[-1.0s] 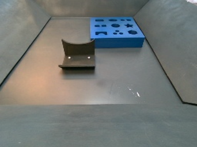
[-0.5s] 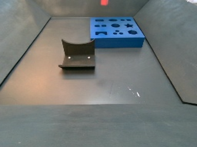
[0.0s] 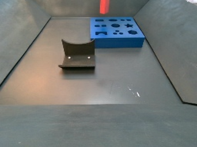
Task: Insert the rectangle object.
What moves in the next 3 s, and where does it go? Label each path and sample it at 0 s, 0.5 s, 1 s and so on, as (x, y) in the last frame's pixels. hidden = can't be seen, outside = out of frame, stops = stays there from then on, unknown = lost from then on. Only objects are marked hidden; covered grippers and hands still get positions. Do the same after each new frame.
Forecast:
red rectangular peg: (105, 4) (104, 7) (101, 8) (101, 8) (101, 9) stops

